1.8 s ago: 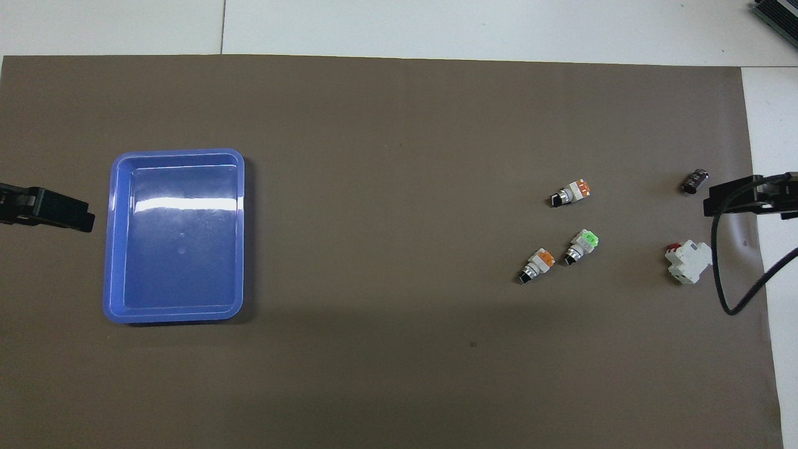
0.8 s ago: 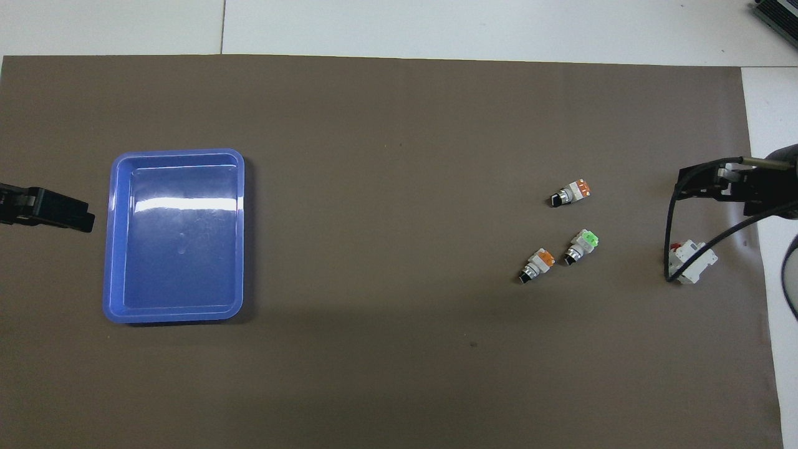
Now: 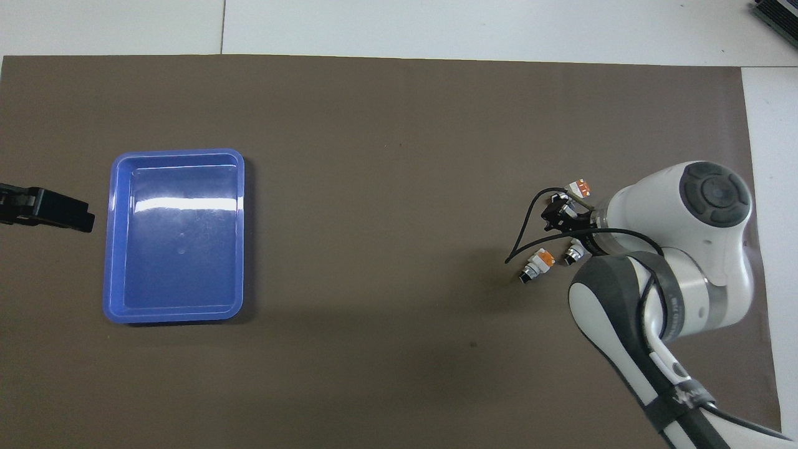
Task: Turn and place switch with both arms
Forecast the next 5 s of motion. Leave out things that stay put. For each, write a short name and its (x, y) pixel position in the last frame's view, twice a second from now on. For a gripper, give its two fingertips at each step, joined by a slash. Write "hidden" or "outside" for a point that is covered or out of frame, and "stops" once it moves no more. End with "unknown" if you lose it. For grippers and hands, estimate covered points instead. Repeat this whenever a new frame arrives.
white and orange rotary switch: (537, 266) (537, 266) (537, 268) (533, 271) (488, 240) (403, 224) (356, 216) (327, 220) stops
robot's left gripper: (85, 222)/(11, 215) (85, 222)/(11, 215) (86, 222)/(11, 215) (102, 216)/(32, 209) (117, 220)/(51, 213) (174, 208)/(123, 219) (254, 193)/(209, 219) (315, 223)/(289, 227) (296, 226)/(285, 219) (295, 226)/(270, 201) (294, 226)/(273, 202)
robot's right gripper: (591, 258)/(551, 226) (555, 288)/(526, 252) (551, 288)/(527, 255) (535, 279)/(524, 263) (488, 250)/(480, 228) (398, 244)/(394, 216) (336, 226)/(338, 195) (318, 236)/(319, 205) stops

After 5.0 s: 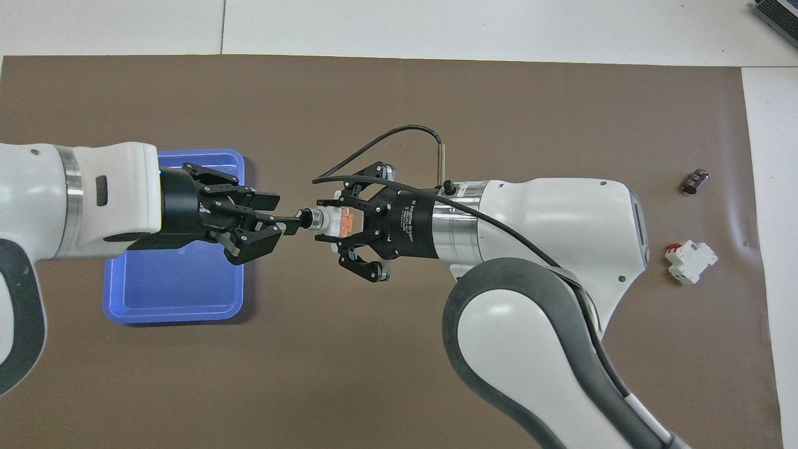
robot's left gripper: (294, 225)/(275, 202) (295, 221)/(279, 201) (304, 233)/(288, 213) (308, 234)/(295, 216) (311, 231)/(298, 214) (305, 221)/(301, 216) (305, 220)/(301, 216) (306, 219)/(301, 218) (312, 221)/(307, 223) (317, 218)/(313, 224) (320, 216)/(317, 222)

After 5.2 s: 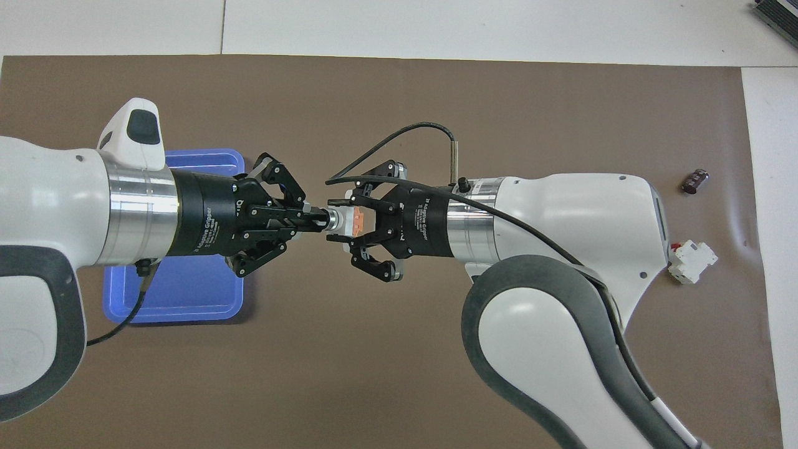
white and orange rotary switch: (339, 221) (339, 218) (338, 219) (338, 219) (337, 217) (321, 216) (267, 223) (222, 229) (202, 229) (198, 232) (209, 257)
robot's left gripper: (320, 215)/(317, 222) (320, 212)/(319, 220) (319, 213)/(318, 221) (319, 213)/(318, 221) (318, 212)/(317, 220) (306, 210)/(305, 218) (258, 219)/(256, 225) (200, 225)/(197, 231) (184, 226)/(181, 230) (182, 228)/(178, 231) (196, 247)/(174, 256)
robot's right gripper: (329, 237)/(330, 206) (330, 235)/(331, 204) (329, 235)/(331, 205) (329, 235)/(330, 205) (330, 256)/(329, 203) (382, 262)/(374, 190) (463, 240)/(437, 179) (582, 208)/(535, 175) (694, 200)/(634, 187) (754, 216)/(683, 208) (761, 225)/(688, 217)

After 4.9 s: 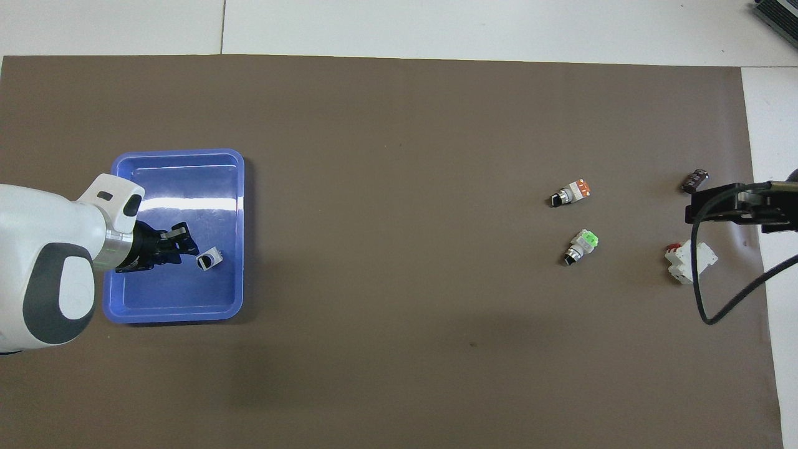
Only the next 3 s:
robot's left gripper: (193, 249)/(180, 255) (189, 219)/(140, 227) (138, 198)/(77, 193) (81, 199)/(8, 190) (72, 223)/outside (72, 229)/outside (66, 231)/outside

